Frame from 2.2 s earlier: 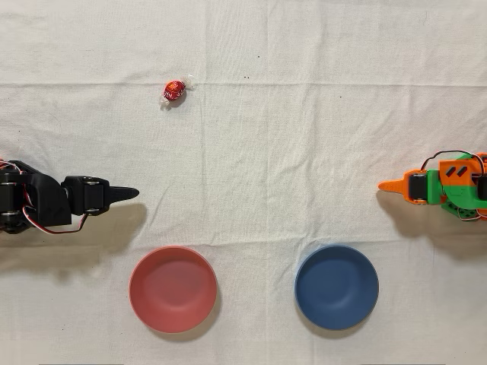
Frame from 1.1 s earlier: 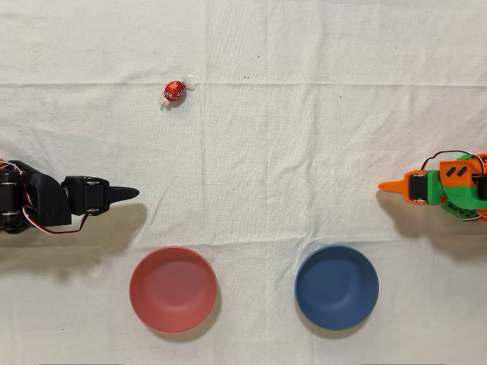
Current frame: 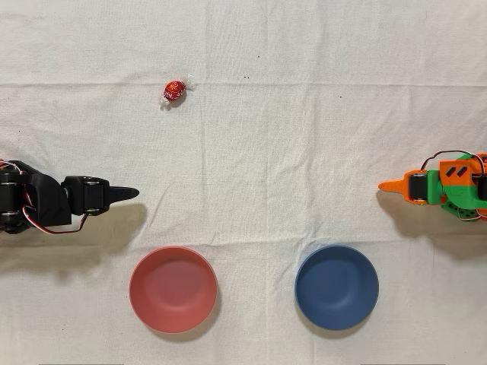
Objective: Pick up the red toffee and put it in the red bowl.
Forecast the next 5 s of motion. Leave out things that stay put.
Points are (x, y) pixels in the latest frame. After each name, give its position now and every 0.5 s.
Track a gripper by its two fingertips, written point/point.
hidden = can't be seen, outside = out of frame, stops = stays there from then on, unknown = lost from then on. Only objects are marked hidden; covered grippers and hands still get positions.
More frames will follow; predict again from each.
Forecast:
gripper: (136, 192)/(136, 192) (136, 192)/(136, 192) (143, 192)/(143, 192) (136, 170)/(136, 170) (139, 141)/(139, 141) (137, 110)/(138, 110) (131, 90)/(133, 86) (137, 94)/(150, 68) (146, 99)/(159, 70) (152, 101)/(163, 75) (161, 103)/(173, 77)

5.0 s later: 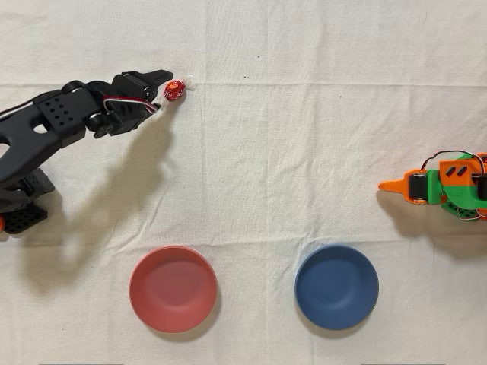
red wrapped toffee: (175, 90) (175, 90) (175, 89) (174, 87) (172, 87) (173, 87) (171, 88) (162, 100) (165, 146) (171, 203) (171, 268)
gripper: (161, 103)/(173, 77) (168, 103)/(179, 79) (171, 102)/(184, 77) (168, 98)/(181, 72) (167, 92)/(178, 66) (171, 92)/(177, 78) (171, 94)/(175, 84) (161, 103)/(166, 92) (169, 139)/(175, 129) (175, 200)/(183, 193) (176, 269)/(185, 265)

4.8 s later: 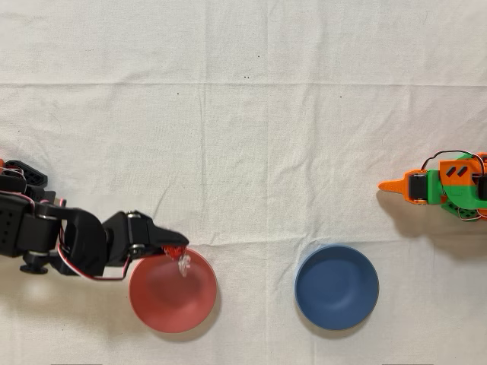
red wrapped toffee: (174, 248) (167, 297) (165, 303) (171, 293) (177, 284) (182, 277) stops
gripper: (177, 246)/(186, 241) (169, 295)/(179, 294) (167, 301)/(177, 301) (168, 298)/(188, 295) (167, 298)/(192, 295) (158, 265)/(161, 265) (150, 220)/(150, 220) (145, 202)/(145, 202) (144, 195)/(144, 195) (136, 195)/(136, 195) (136, 195)/(136, 195)

